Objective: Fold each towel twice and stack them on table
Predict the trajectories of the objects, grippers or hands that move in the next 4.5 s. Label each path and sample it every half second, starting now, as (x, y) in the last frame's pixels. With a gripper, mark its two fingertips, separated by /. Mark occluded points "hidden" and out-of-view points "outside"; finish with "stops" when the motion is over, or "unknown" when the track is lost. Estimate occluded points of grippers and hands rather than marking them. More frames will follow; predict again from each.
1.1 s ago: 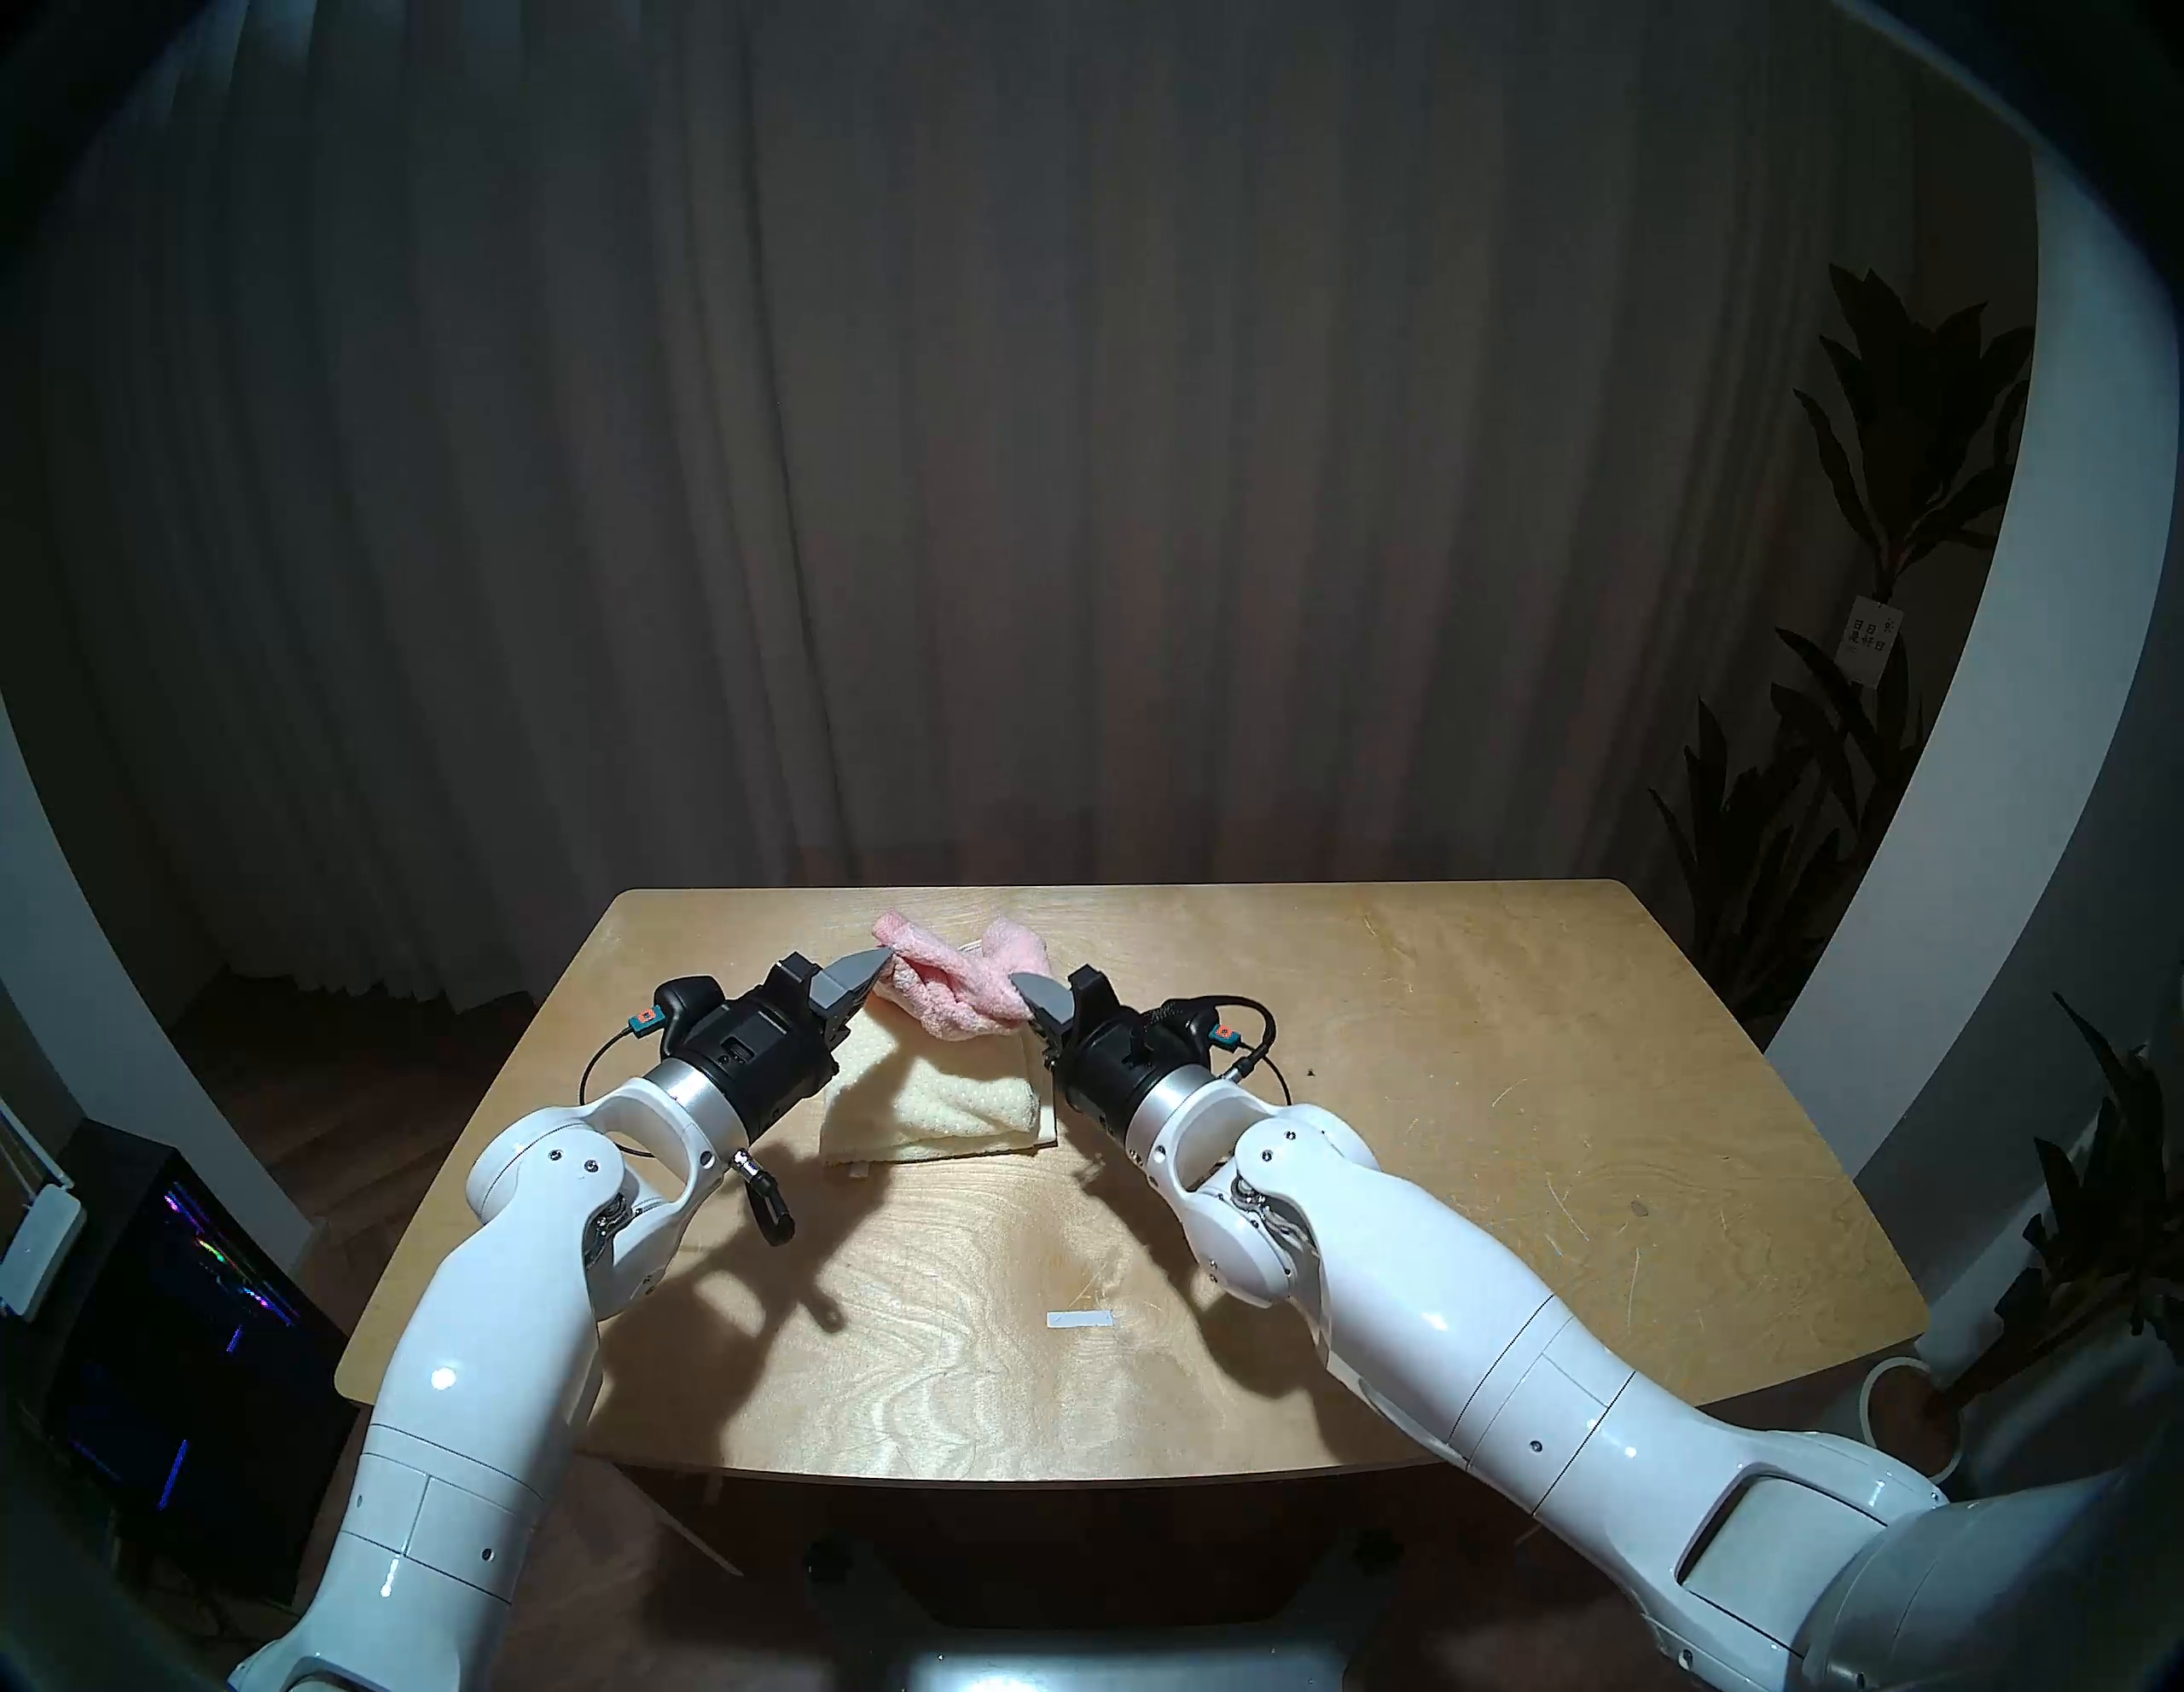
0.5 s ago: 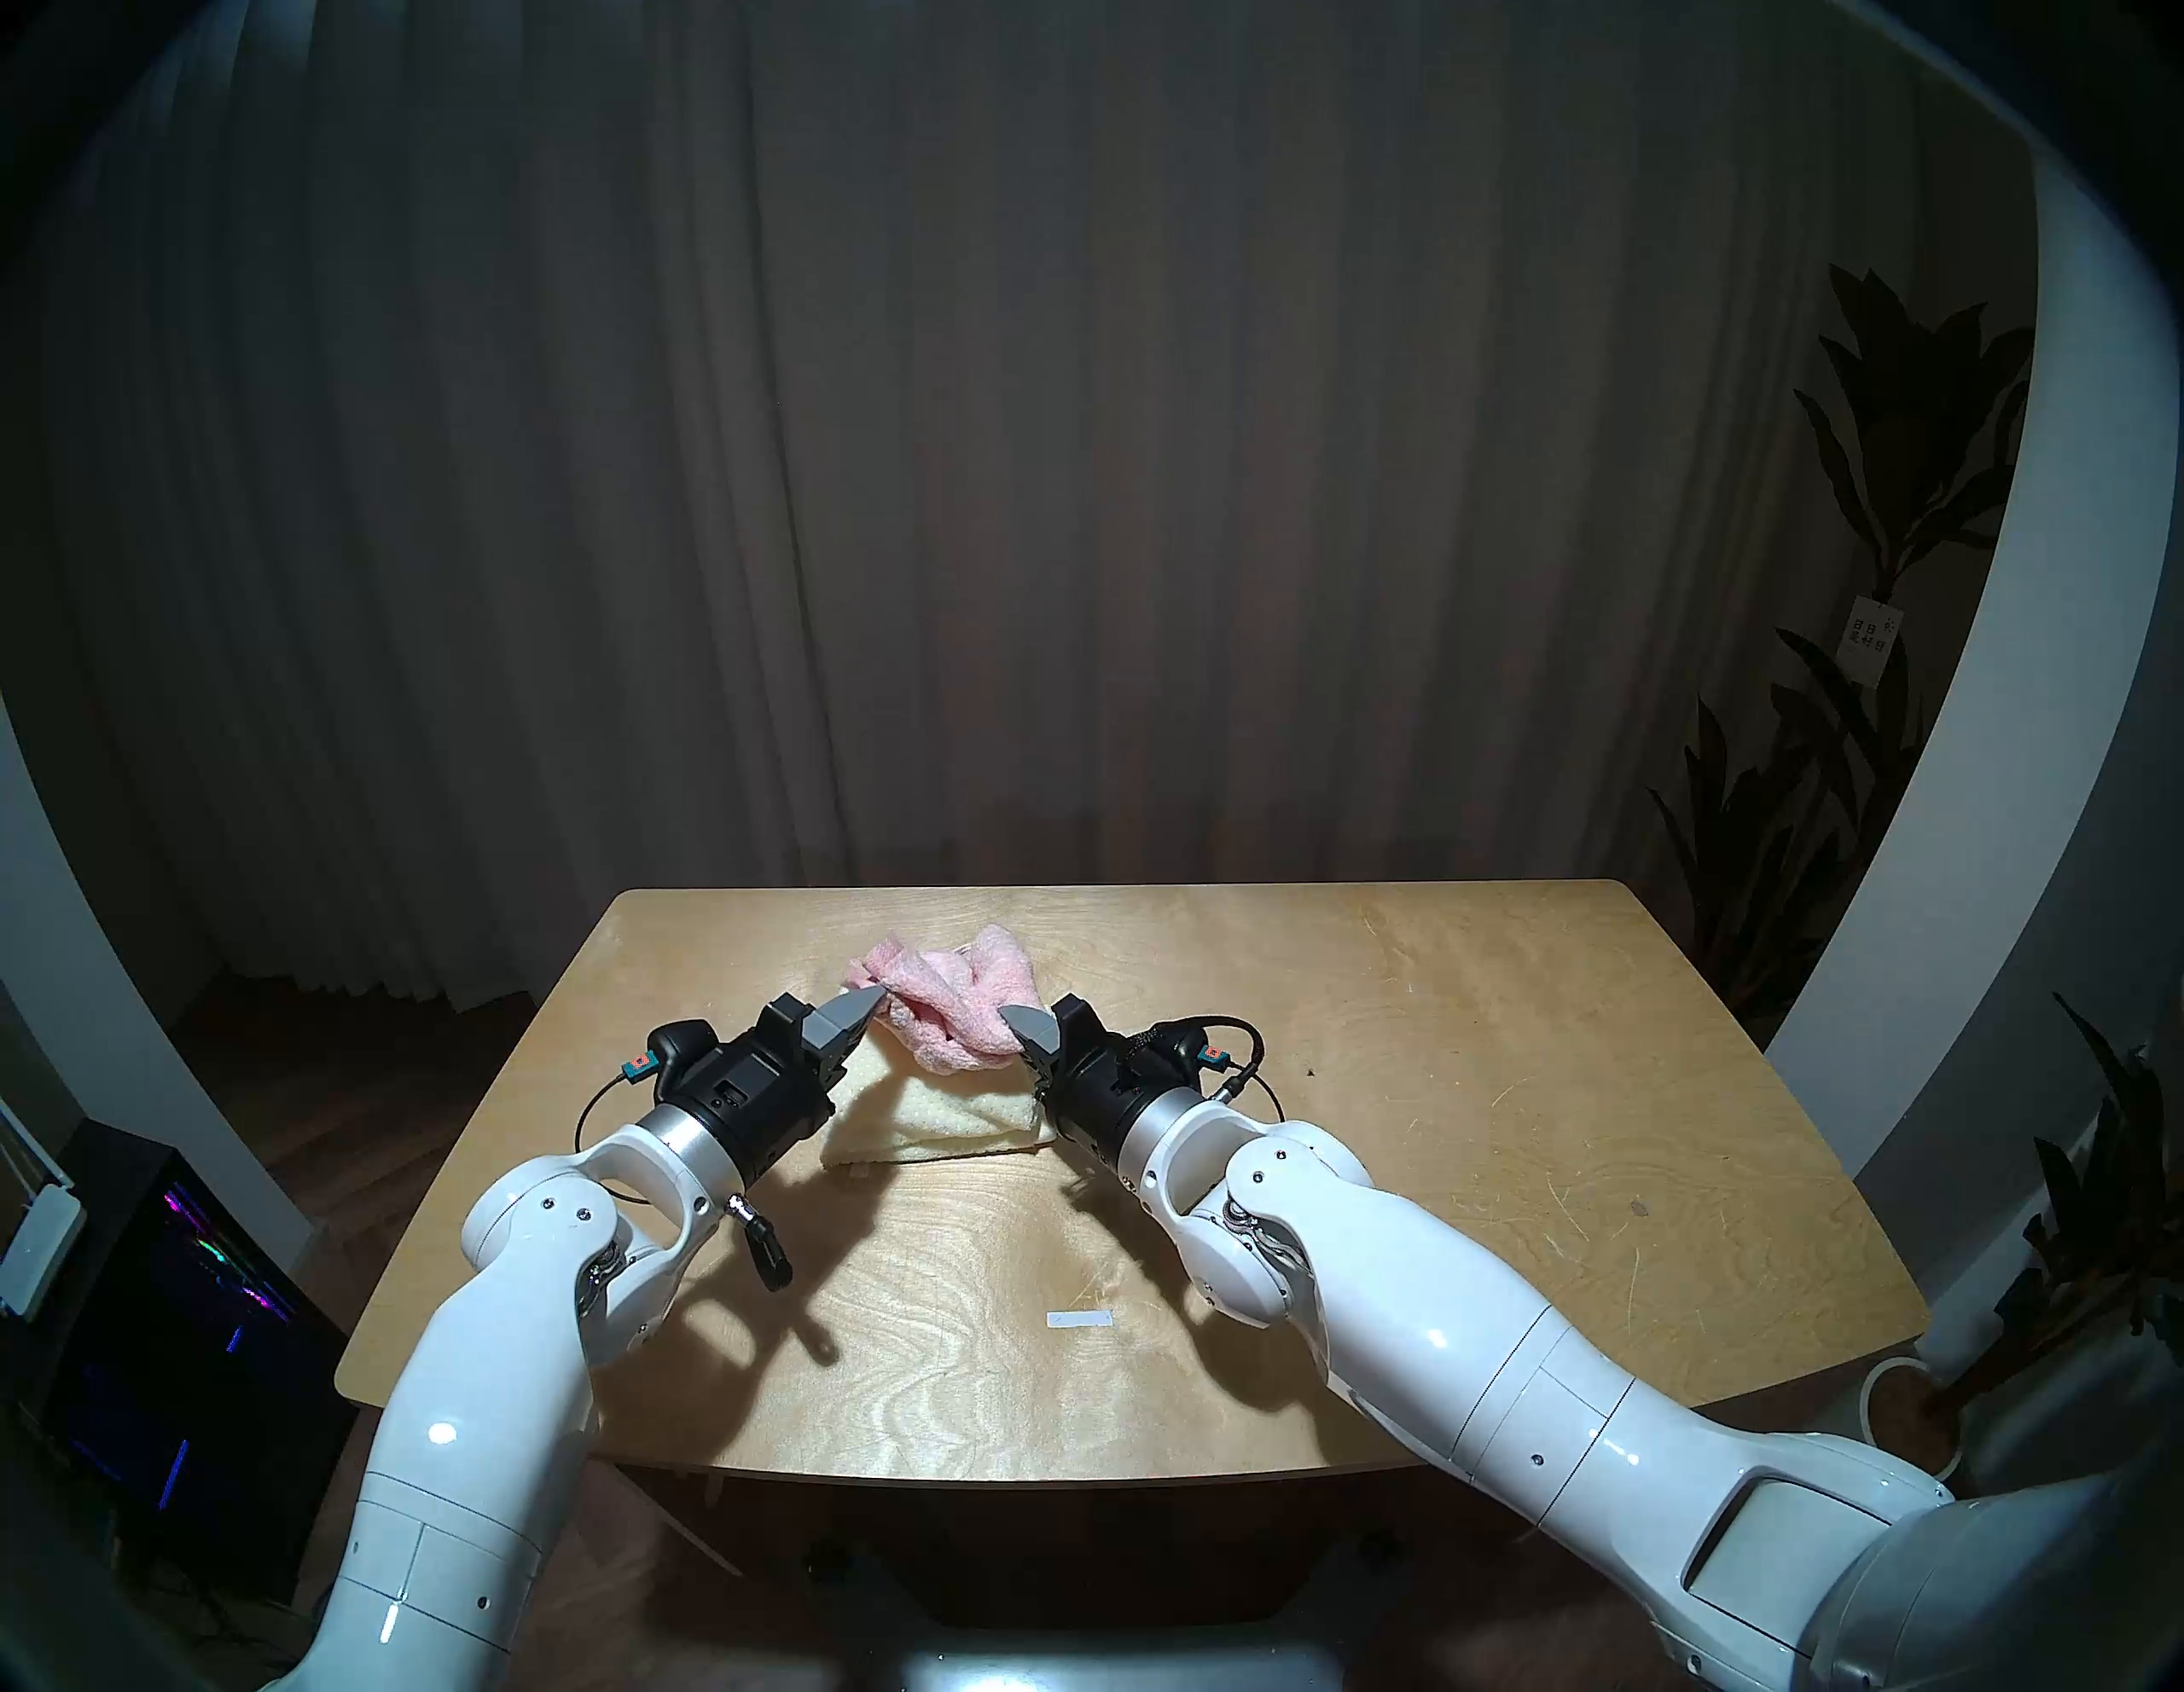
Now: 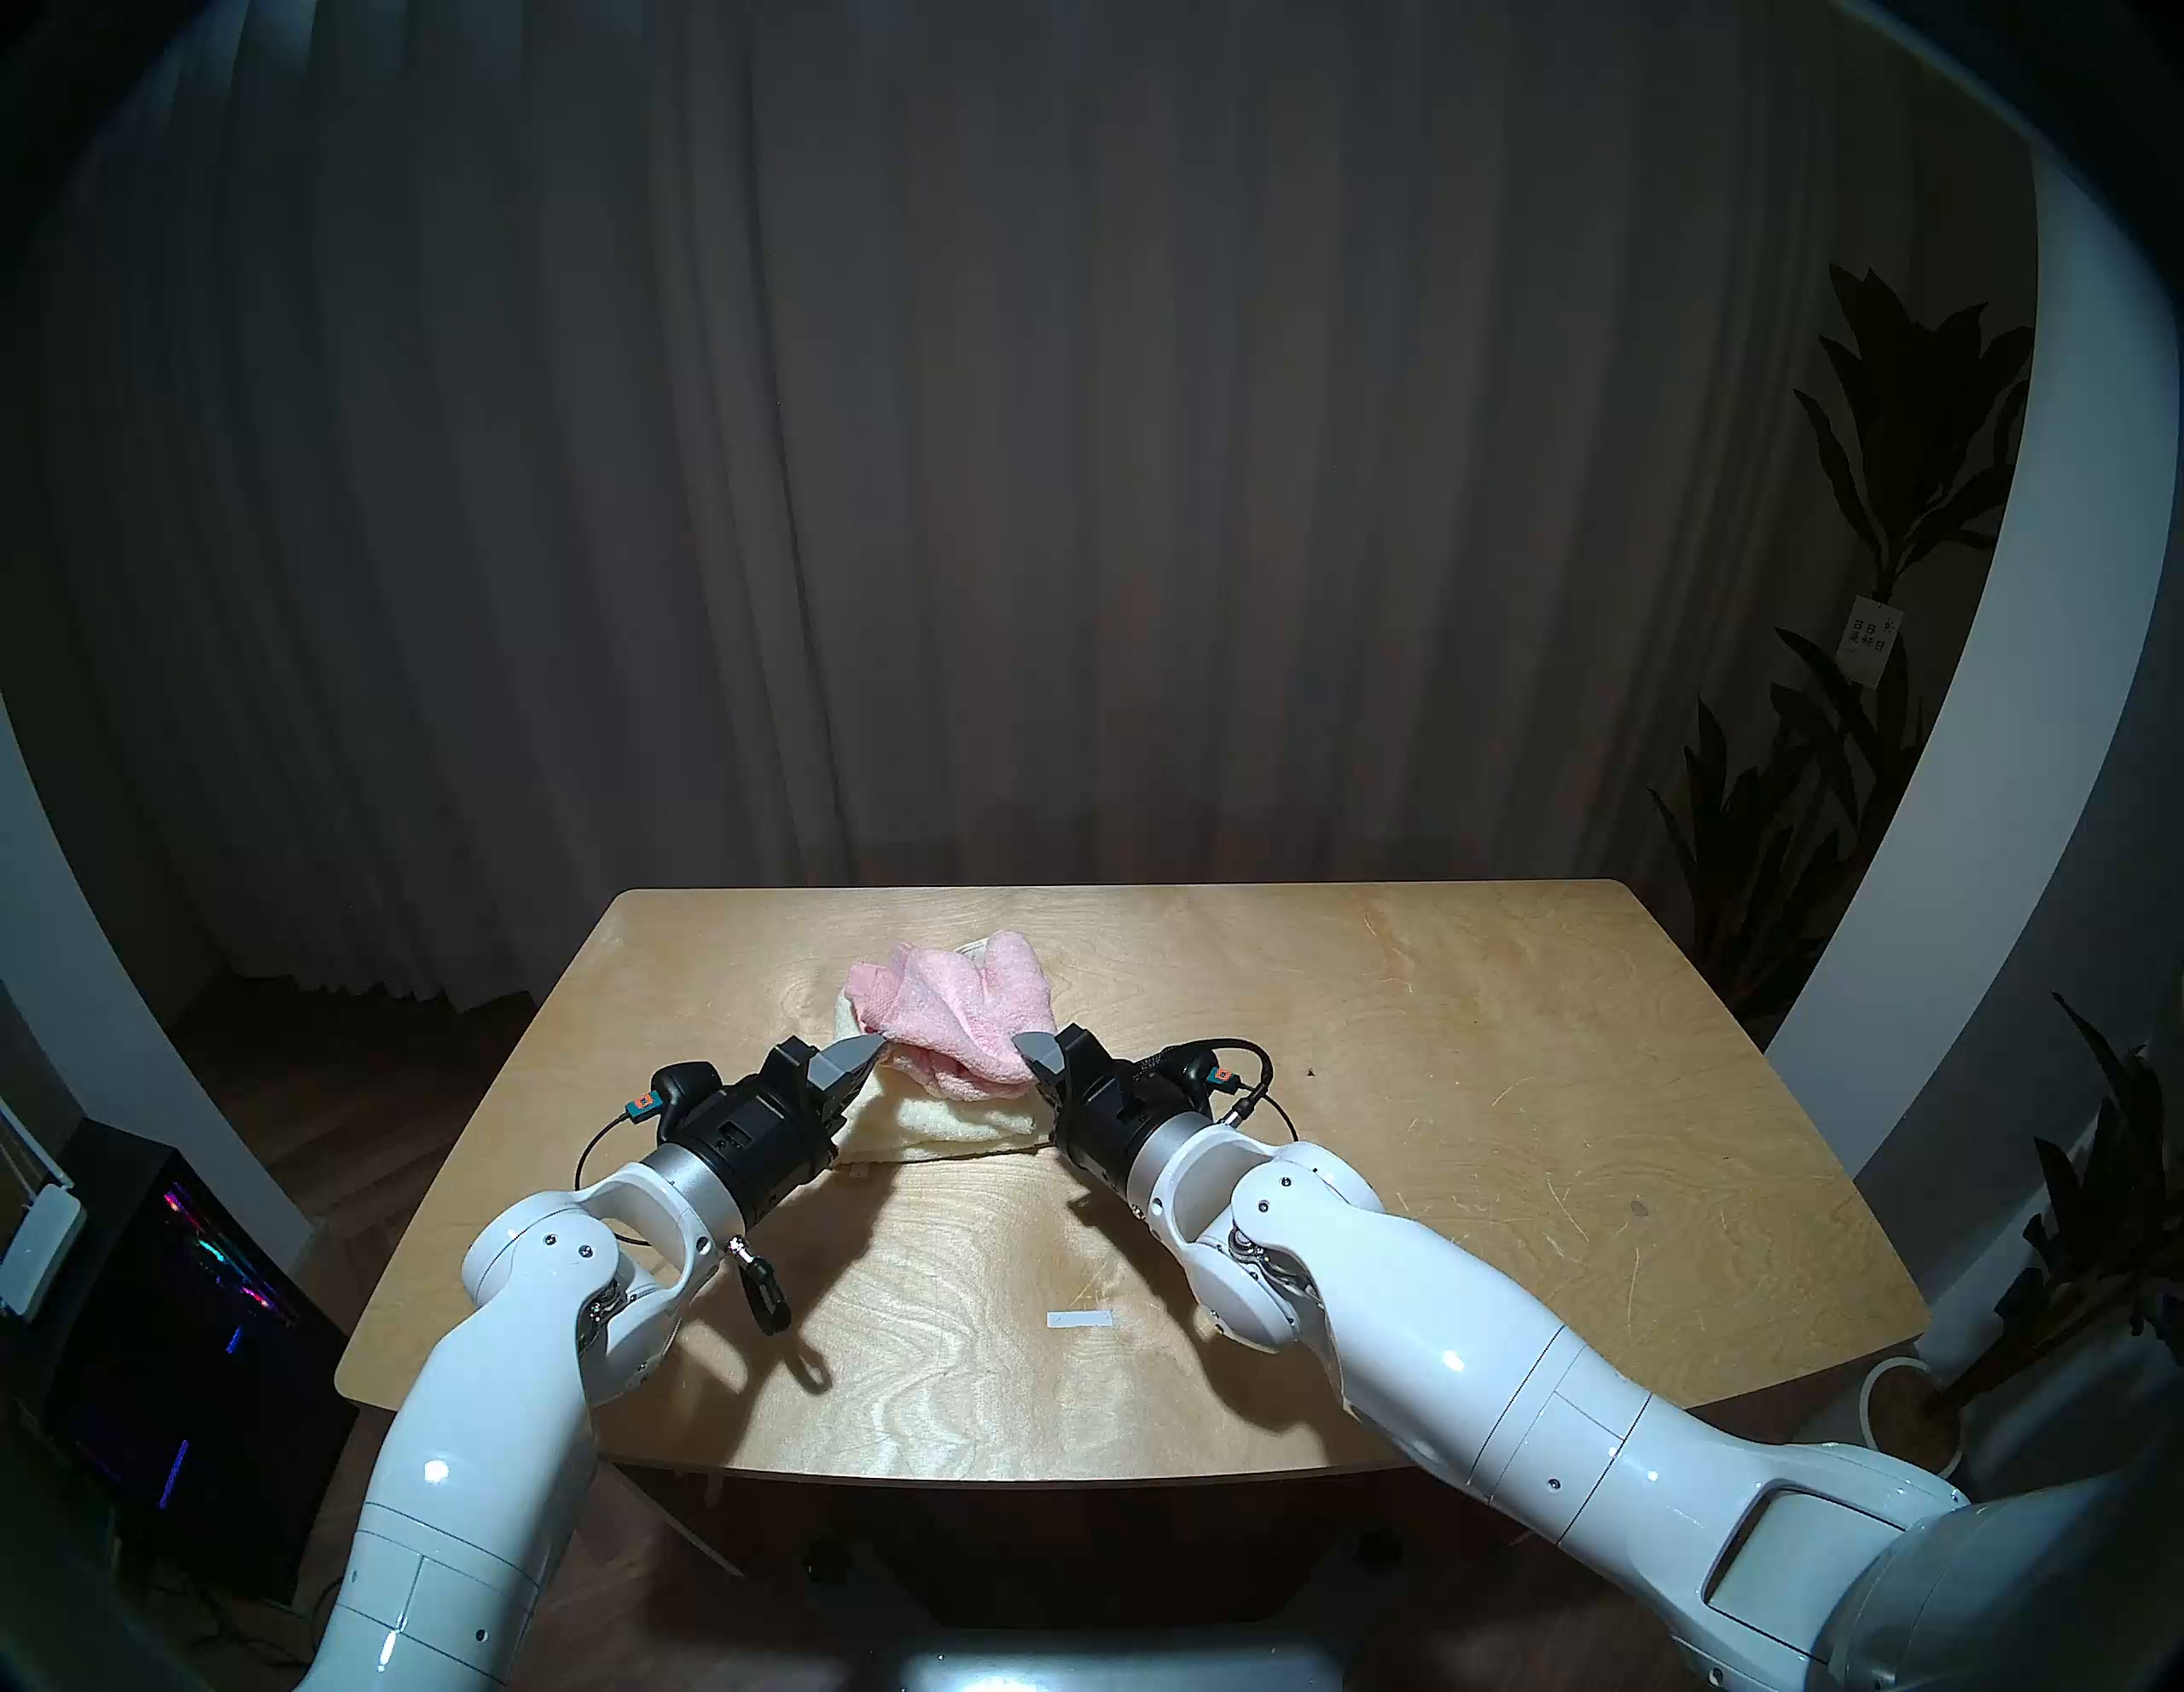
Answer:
robot's left gripper: (888, 1044)/(890, 1036) (852, 1084)/(869, 1017) (839, 1063)/(864, 997) (798, 984)/(849, 929) (852, 985)/(926, 950) (808, 984)/(896, 969) (775, 917)/(873, 925) (804, 873)/(901, 889) (780, 822)/(874, 829) (781, 836)/(872, 845)
robot's right gripper: (1016, 1045)/(1015, 1042) (1020, 1082)/(990, 1014) (1099, 1039)/(1067, 971) (1242, 944)/(1194, 893) (1357, 847)/(1293, 817) (1433, 826)/(1358, 812) (1472, 827)/(1389, 829) (1508, 837)/(1419, 842) (1484, 848)/(1400, 848) (1440, 842)/(1360, 849)

